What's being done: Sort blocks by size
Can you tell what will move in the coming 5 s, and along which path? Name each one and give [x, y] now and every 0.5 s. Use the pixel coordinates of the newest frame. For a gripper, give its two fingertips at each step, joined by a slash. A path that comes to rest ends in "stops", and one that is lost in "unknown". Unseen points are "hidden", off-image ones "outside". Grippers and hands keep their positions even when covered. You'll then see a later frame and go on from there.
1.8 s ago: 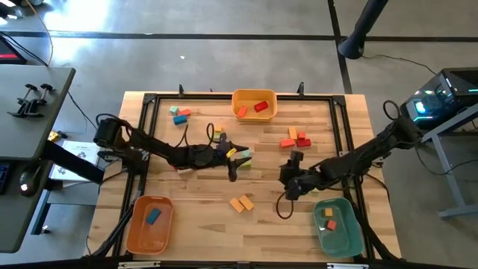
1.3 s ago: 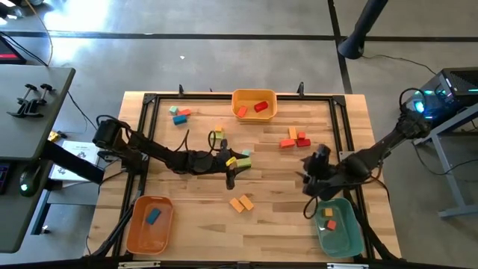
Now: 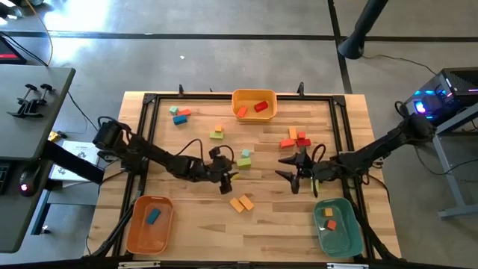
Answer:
lime green rectangular block: [243, 162] [245, 162] [248, 163] [250, 163] [251, 163] [251, 163] [252, 167] [253, 131] [256, 111] hidden hidden
robot's left gripper: [236, 164]/[238, 172] [235, 164]/[239, 172] [240, 162]/[243, 172] [243, 165]/[244, 171] [243, 162]/[247, 172] [250, 160]/[252, 171] [253, 166]/[254, 173] [250, 130]/[252, 135] [253, 106]/[255, 110] [253, 107]/[257, 114] [257, 107]/[261, 115]
robot's right gripper: [275, 171]/[278, 162] [276, 175]/[278, 165] [276, 175]/[278, 165] [277, 179]/[279, 169] [272, 177]/[274, 167] [265, 167]/[269, 159] [269, 179]/[272, 171] [278, 179]/[281, 170] [276, 176]/[280, 167] stops

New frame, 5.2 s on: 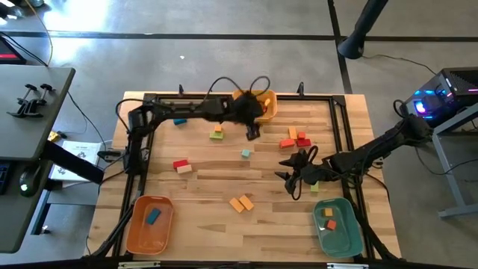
red rectangular block: [180, 164] [180, 164] hidden hidden hidden [180, 164] hidden hidden hidden hidden [211, 158]
robot's left gripper: [259, 115]/[261, 125] [256, 149]/[257, 159] [253, 172]/[253, 184] [239, 166]/[242, 176] [184, 159]/[192, 165] [173, 154]/[180, 160] [176, 154]/[183, 160] [178, 158]/[182, 162] [210, 159]/[210, 160] [220, 166]/[220, 167] [210, 155]/[213, 162]

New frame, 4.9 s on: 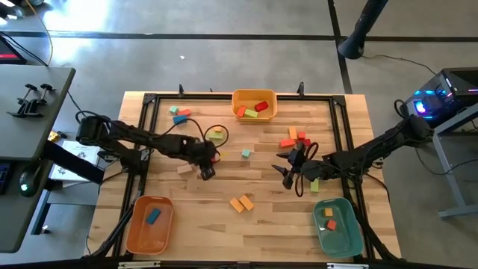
red rectangular block: [211, 158] [211, 158] [211, 157] [216, 161] [218, 165] [200, 142] hidden hidden [215, 182] hidden hidden
robot's left gripper: [210, 159]/[213, 164] [210, 154]/[213, 161] [208, 156]/[212, 163] [217, 158]/[217, 160] [228, 187]/[228, 187] [215, 156]/[216, 159] [198, 136]/[204, 144] [200, 144]/[204, 149] [218, 170]/[219, 175] [181, 208]/[182, 213] [158, 224]/[161, 227]

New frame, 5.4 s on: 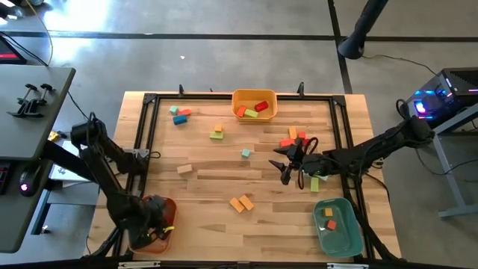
blue cylinder block: [180, 120] [180, 120] [180, 120] [180, 120] hidden [180, 119] [180, 119] [179, 118] [184, 124] stops
robot's left gripper: [158, 221]/[166, 228] [176, 201]/[181, 211] [196, 144]/[206, 154] [241, 150]/[245, 163] [193, 113]/[201, 121] [181, 110]/[187, 115] [177, 112]/[179, 119] [178, 113]/[180, 120] [188, 124]/[191, 132] [190, 125]/[189, 133] [187, 128]/[186, 132]
robot's right gripper: [269, 160]/[273, 151] [269, 160]/[273, 151] [269, 165]/[272, 155] [269, 166]/[272, 156] [269, 167]/[272, 157] [269, 168]/[272, 158] [269, 168]/[272, 158] [269, 169]/[272, 159] stops

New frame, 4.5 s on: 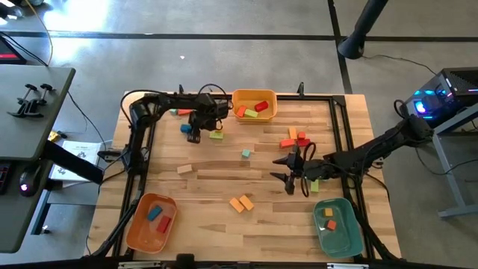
blue cylinder block: [187, 129] [186, 125] hidden hidden hidden hidden [250, 104] stops
robot's left gripper: [190, 125]/[189, 133] [187, 128]/[186, 132] [224, 107]/[225, 111] [249, 100]/[249, 104] [248, 91]/[251, 100] [282, 90]/[281, 101] [297, 93]/[296, 104] [289, 124]/[289, 137] [251, 141]/[254, 152] [239, 141]/[242, 152] [239, 143]/[242, 154]
robot's right gripper: [270, 173]/[273, 163] [271, 172]/[273, 162] [273, 174]/[275, 162] [282, 172]/[282, 160] [281, 167]/[283, 155] [280, 154]/[285, 144] [287, 150]/[292, 141] [297, 169]/[300, 160] [303, 178]/[306, 169] [307, 175]/[314, 167] [301, 178]/[306, 172]

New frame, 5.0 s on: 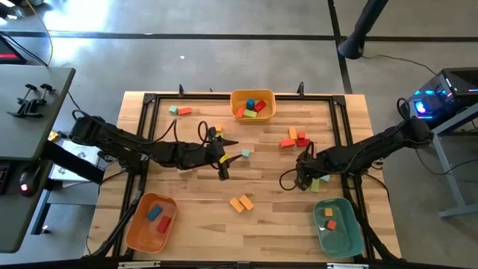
red rectangular block: [164, 224] [164, 224] [164, 224] [164, 224] [164, 224] [164, 224] [164, 219] [165, 215] [165, 211] stops
orange plastic bin: [152, 223] [152, 223] [152, 223] [152, 223] [152, 223] [152, 223] [152, 219] [153, 214] [153, 211] stops
blue rectangular block: [155, 213] [155, 213] [155, 213] [155, 213] [155, 213] [155, 213] [154, 210] [153, 207] [152, 204] stops
robot's left gripper: [239, 143]/[242, 154] [239, 147]/[242, 159] [239, 154]/[242, 166] [240, 145]/[243, 157] [227, 152]/[230, 162] [169, 198]/[172, 202] [148, 197]/[150, 199] [137, 192]/[139, 194] [176, 154]/[179, 156] [185, 119]/[192, 125] [182, 107]/[188, 114]
robot's right gripper: [301, 178]/[306, 172] [302, 176]/[305, 172] [331, 219]/[335, 214] [329, 210]/[337, 203] [290, 180]/[296, 171] [274, 171]/[280, 161] [274, 172]/[280, 162] [274, 173]/[280, 163] [274, 173]/[280, 163] [274, 173]/[280, 163] [274, 169]/[279, 160]

